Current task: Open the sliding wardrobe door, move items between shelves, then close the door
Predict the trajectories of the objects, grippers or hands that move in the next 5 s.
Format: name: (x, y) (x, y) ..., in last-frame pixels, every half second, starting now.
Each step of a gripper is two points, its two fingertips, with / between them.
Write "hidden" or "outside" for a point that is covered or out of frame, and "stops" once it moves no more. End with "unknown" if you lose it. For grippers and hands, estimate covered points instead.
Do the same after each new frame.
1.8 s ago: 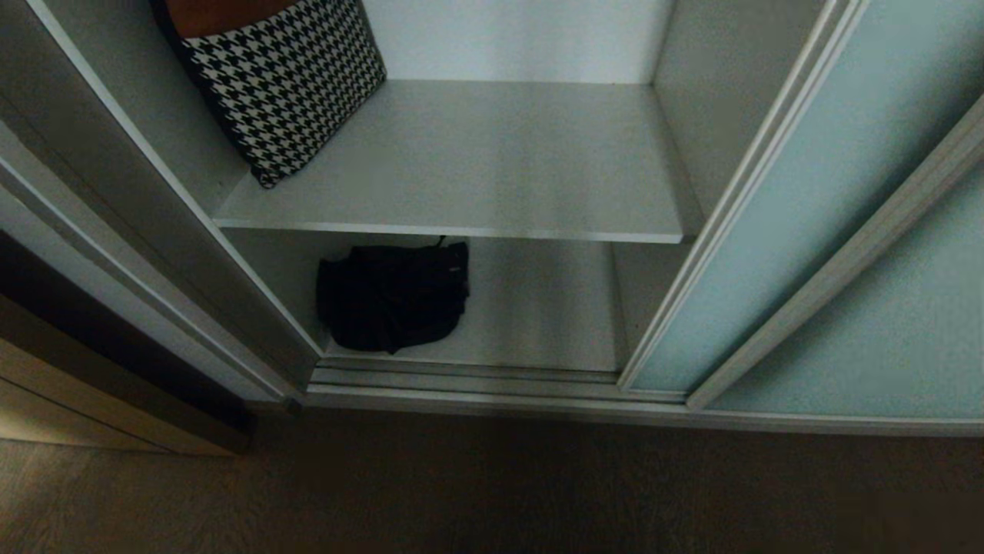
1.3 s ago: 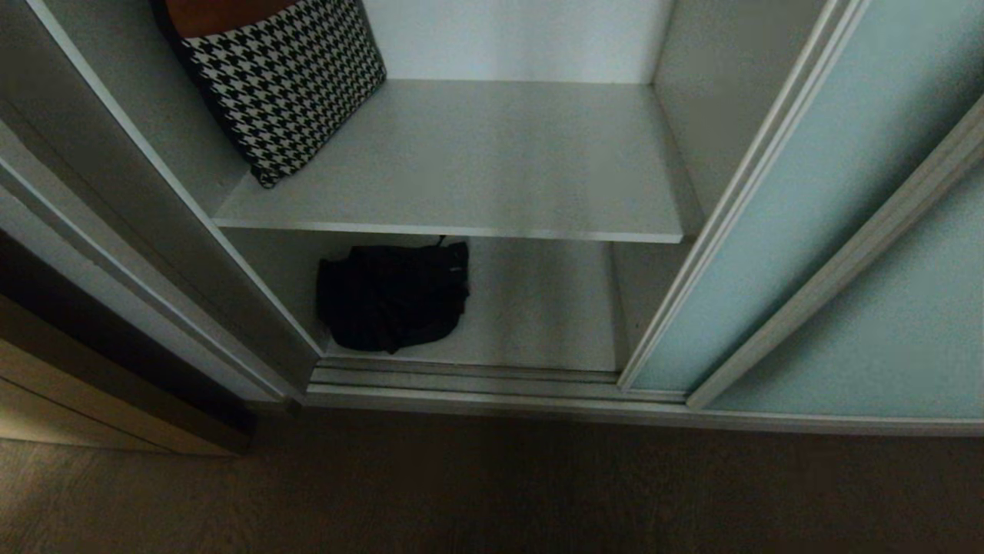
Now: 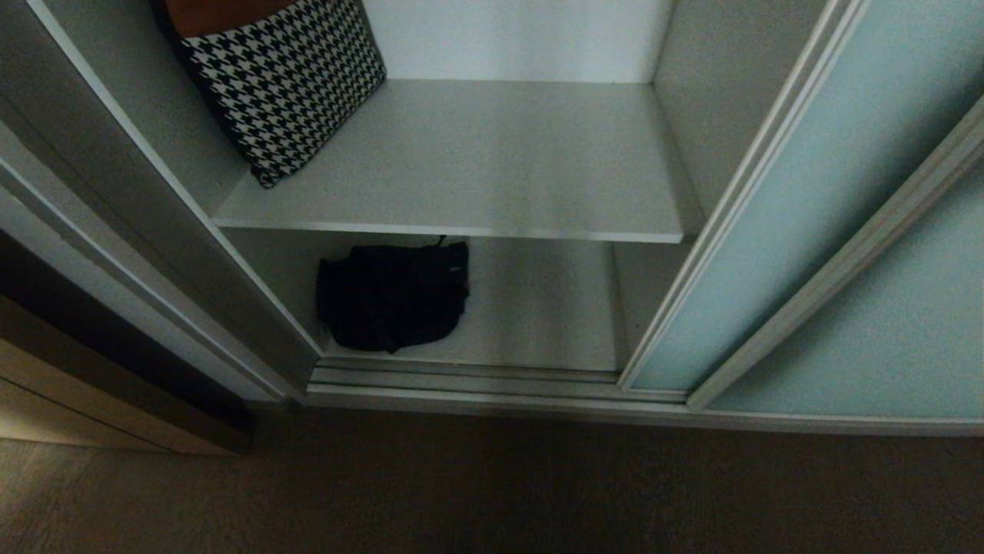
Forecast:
frosted pale blue sliding wardrobe door: (886, 308) (886, 308) (886, 308) (886, 308) (886, 308) (884, 305) (879, 291) (863, 262) (844, 245) (825, 232) (805, 219)
right gripper: outside outside outside outside outside outside (949, 148)/(944, 157) (875, 159)/(870, 171) (884, 164)/(878, 177) (916, 166)/(910, 180) (949, 169)/(941, 184)

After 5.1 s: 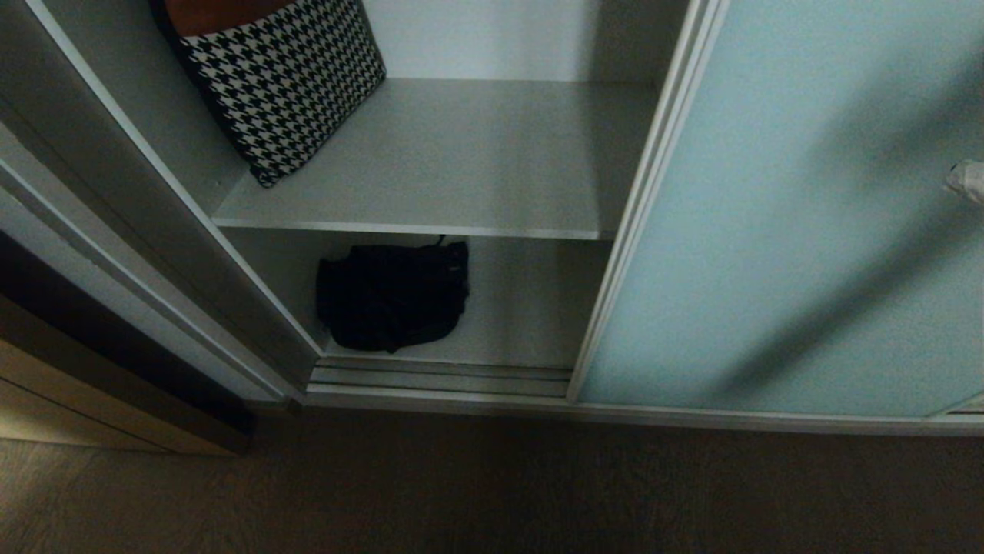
frosted pale blue sliding wardrobe door: (803, 217) (802, 217) (801, 217) (801, 217) (801, 217) (801, 217) (797, 216) (785, 213) (768, 209) (750, 205) (748, 204)
right gripper: (953, 169)/(946, 185) (927, 138)/(918, 155) (900, 107)/(890, 125) (844, 88)/(834, 106) (744, 109)/(738, 123) (692, 135)/(689, 145) (680, 131)/(677, 140) (639, 132)/(636, 142) (581, 138)/(578, 148) (583, 134)/(580, 146) outside

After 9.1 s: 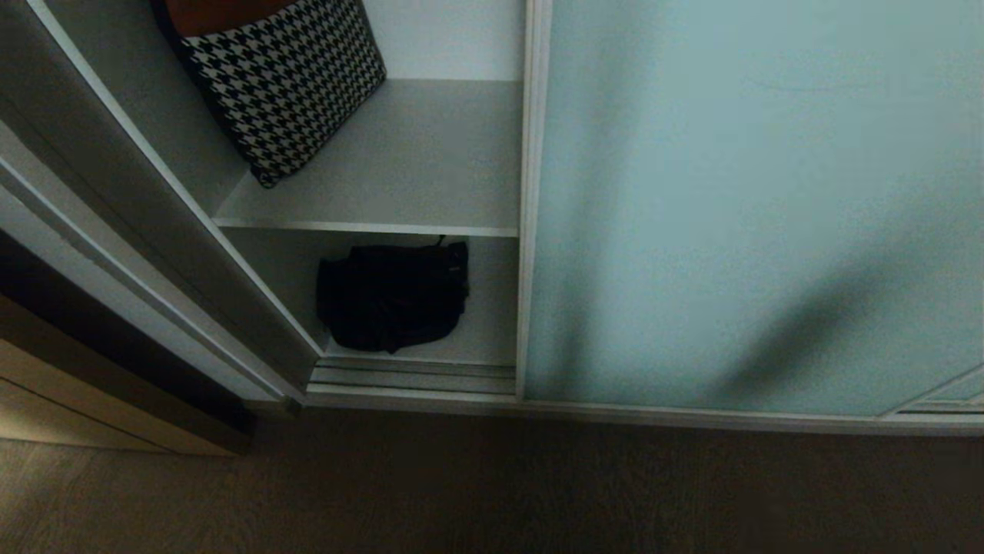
frosted pale blue sliding wardrobe door: (746, 203) (746, 203) (746, 203) (746, 203) (746, 203) (749, 203) (753, 203) (728, 200) (680, 191) (622, 184) (562, 177)
left gripper: outside (198, 11)/(191, 18) (360, 21)/(350, 35) (530, 34)/(517, 52) (568, 52)/(553, 58) (592, 70)/(581, 76) (592, 83)/(581, 89) (538, 50)/(527, 58) (396, 19)/(386, 27) (361, 17)/(351, 26) (343, 20)/(334, 29)

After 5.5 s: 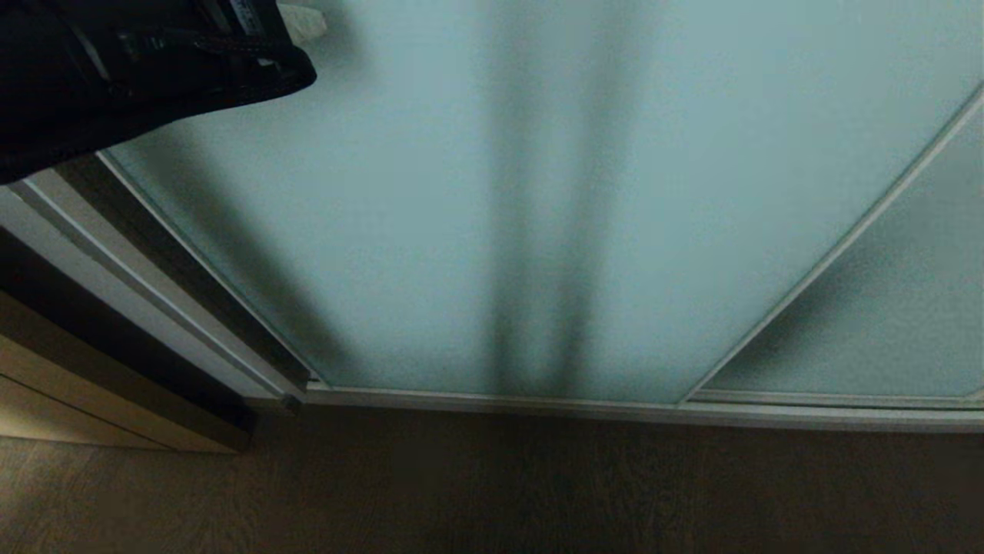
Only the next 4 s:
left gripper: (326, 22)/(318, 32) (290, 38)/(285, 49) (169, 224)/(166, 222) (40, 464)/(35, 452) outside outside outside outside outside

